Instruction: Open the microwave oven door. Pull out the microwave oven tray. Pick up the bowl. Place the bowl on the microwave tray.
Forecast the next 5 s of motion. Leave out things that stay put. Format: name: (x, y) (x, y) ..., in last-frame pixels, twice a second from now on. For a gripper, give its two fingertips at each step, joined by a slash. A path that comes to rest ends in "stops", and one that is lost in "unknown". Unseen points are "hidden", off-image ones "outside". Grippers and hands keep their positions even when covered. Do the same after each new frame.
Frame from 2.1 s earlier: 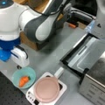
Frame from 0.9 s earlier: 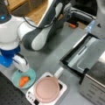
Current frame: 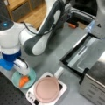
teal bowl: (24, 78) (24, 78) (24, 78) (24, 77) (23, 76) (24, 76) (26, 73) (28, 70) (29, 68) (34, 65) (38, 63)
orange toy carrot: (24, 81) (24, 81) (24, 81) (24, 81) (24, 80) (24, 79) (27, 77) (29, 74) (32, 71) (37, 69) (42, 66)
gripper: (11, 67)/(20, 74) (12, 67)/(21, 74) (12, 67)/(22, 74) (14, 69)/(20, 73) (16, 71)/(17, 71) (16, 71)/(17, 71) (17, 68)/(18, 68) (19, 65)/(19, 65) (21, 61)/(21, 62) (25, 59)/(25, 59) (29, 58)/(30, 59)

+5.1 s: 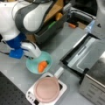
teal bowl: (39, 62) (48, 59) (56, 56) (63, 52) (73, 49) (78, 48) (81, 49) (85, 51) (88, 53) (91, 56) (93, 57)
orange toy carrot: (43, 66) (51, 63) (59, 59) (66, 54) (75, 51) (80, 50) (83, 52) (87, 53) (90, 55) (93, 57) (95, 58)
gripper: (30, 58)/(31, 58) (38, 58)/(39, 58) (47, 53)/(48, 53) (54, 48)/(54, 48) (64, 44)/(65, 44) (68, 43)/(69, 43) (71, 45)/(72, 45) (75, 47)/(75, 47) (78, 49)/(78, 49) (80, 51)/(81, 51) (82, 52)/(83, 52)

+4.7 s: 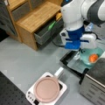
teal bowl: (92, 56) (94, 57) (93, 56) (91, 55) (88, 53) (87, 52) stops
orange toy carrot: (94, 58) (96, 58) (94, 58) (90, 55) (85, 52) (84, 51) stops
gripper: (82, 52)/(82, 52) (83, 52)/(84, 52) (85, 51)/(88, 52) (82, 49)/(93, 52) (80, 45)/(93, 49) (79, 41)/(91, 46) (78, 38)/(90, 44) (75, 37)/(87, 43) (71, 38)/(82, 45) (64, 42)/(75, 48) (60, 46)/(72, 52)

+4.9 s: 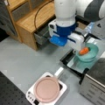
gripper: (61, 45)/(72, 51) (59, 46)/(71, 51) (59, 49)/(71, 53) (57, 51)/(69, 54) (58, 55)/(70, 58) (59, 57)/(70, 59) (61, 59)/(73, 60) (62, 61)/(73, 61) (64, 61)/(75, 61) (65, 60)/(76, 60) (66, 59)/(76, 58)

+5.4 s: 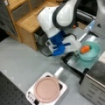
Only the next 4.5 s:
teal bowl: (89, 51) (91, 50) (95, 53) (99, 55) (101, 56) (103, 58) (103, 60) hidden hidden hidden
orange toy carrot: (86, 49) (87, 49) (94, 53) (98, 55) (100, 56) hidden hidden hidden hidden hidden
black-framed glass oven door: (85, 53) (86, 53) (87, 51) (88, 51) (89, 50) (93, 50) (96, 50) (99, 52) (101, 53) (103, 54)
silver oven tray: (90, 56) (91, 55) (96, 58) (99, 59) (101, 61) (103, 63) hidden hidden hidden hidden
gripper: (67, 58)/(77, 56) (68, 58)/(78, 56) (70, 57)/(81, 56) (71, 56)/(82, 56) (74, 55)/(85, 55) (79, 54)/(92, 54) (82, 54)/(94, 55) (87, 56)/(101, 57) (85, 51)/(99, 53) (74, 41)/(88, 46)

